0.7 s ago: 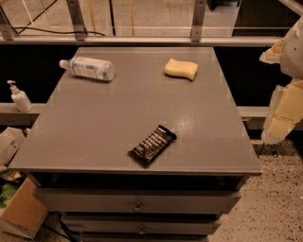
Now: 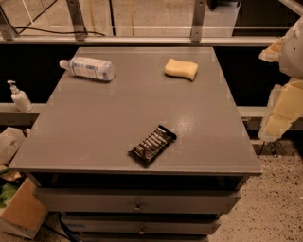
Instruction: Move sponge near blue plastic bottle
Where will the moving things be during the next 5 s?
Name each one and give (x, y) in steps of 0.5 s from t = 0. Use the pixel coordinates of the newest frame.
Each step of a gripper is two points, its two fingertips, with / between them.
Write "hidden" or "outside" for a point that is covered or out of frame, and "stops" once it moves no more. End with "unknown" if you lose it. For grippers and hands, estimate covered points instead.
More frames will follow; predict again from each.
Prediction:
yellow sponge: (181, 69) (181, 69) (181, 69) (181, 69) (181, 69) (181, 69) (181, 69) (181, 69) (181, 68) (181, 66) (174, 64)
robot gripper: (265, 138)/(261, 57) (247, 127)/(253, 56) (229, 115)/(244, 55) (212, 99)/(235, 54) (201, 88)/(225, 53) (191, 82)/(217, 52) (184, 78)/(210, 53) (183, 79)/(207, 56) (184, 77)/(200, 60) (185, 74)/(193, 62) (179, 71)/(187, 60)

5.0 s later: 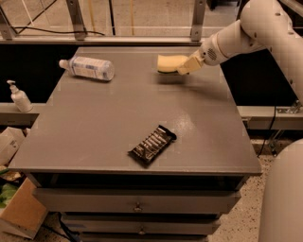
yellow sponge: (174, 64) (163, 66) (152, 69) (141, 71) (133, 73) (127, 76) (125, 77) (124, 77) (121, 78) stops
blue-labeled plastic bottle: (89, 68) (89, 68) (89, 68) (89, 68) (88, 68) (87, 68) (85, 68) (84, 68) (83, 68) stops
robot gripper: (179, 71)/(187, 60) (170, 73)/(177, 61) (159, 76)/(166, 63) (148, 78)/(155, 65) (140, 80)/(146, 68) (134, 82)/(140, 70) (132, 84)/(138, 71) (131, 84)/(137, 72) (125, 88)/(138, 65) (122, 91)/(144, 58) (132, 87)/(153, 54)

